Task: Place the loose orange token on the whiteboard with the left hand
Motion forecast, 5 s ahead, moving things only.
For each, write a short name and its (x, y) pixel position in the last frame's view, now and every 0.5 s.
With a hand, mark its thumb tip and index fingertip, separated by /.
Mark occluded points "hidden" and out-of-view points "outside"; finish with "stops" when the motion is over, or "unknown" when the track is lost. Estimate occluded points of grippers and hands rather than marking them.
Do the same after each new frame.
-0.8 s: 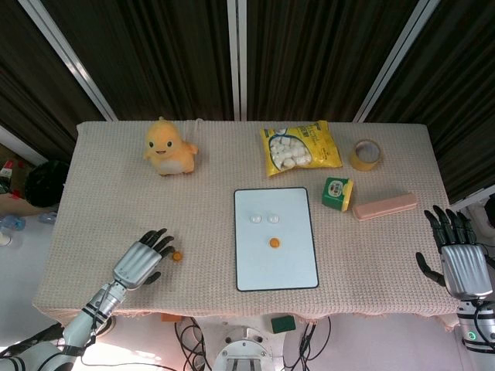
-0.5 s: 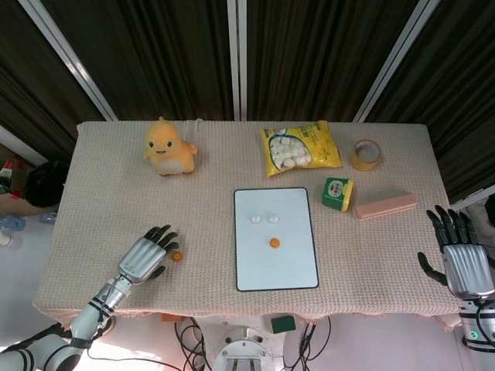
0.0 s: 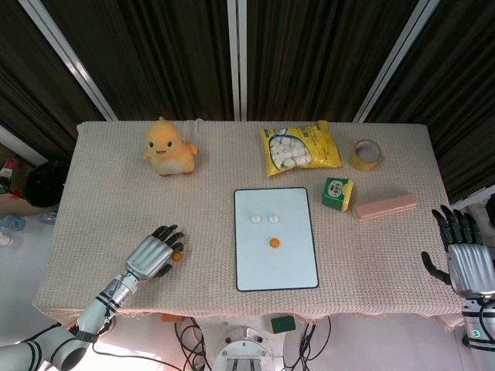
orange round token: (177, 256) (177, 257) (179, 258) (189, 257) (230, 252) (254, 249) (261, 242) (262, 242) (261, 243) hidden (261, 243)
left robot hand: (171, 266)/(181, 249) (172, 264)/(180, 249) (175, 264)/(183, 249) (187, 262)/(195, 249) (227, 258)/(238, 244) (251, 254)/(265, 240) (257, 248)/(272, 233) (258, 248)/(274, 233) (258, 248)/(273, 234) (258, 250)/(277, 233) (196, 232)/(207, 201)
right robot hand: (424, 253)/(433, 211) (425, 252)/(435, 209) (425, 252)/(435, 209) (426, 251)/(435, 209) (427, 250)/(437, 208) (432, 248)/(443, 206) (434, 248)/(448, 206) stops

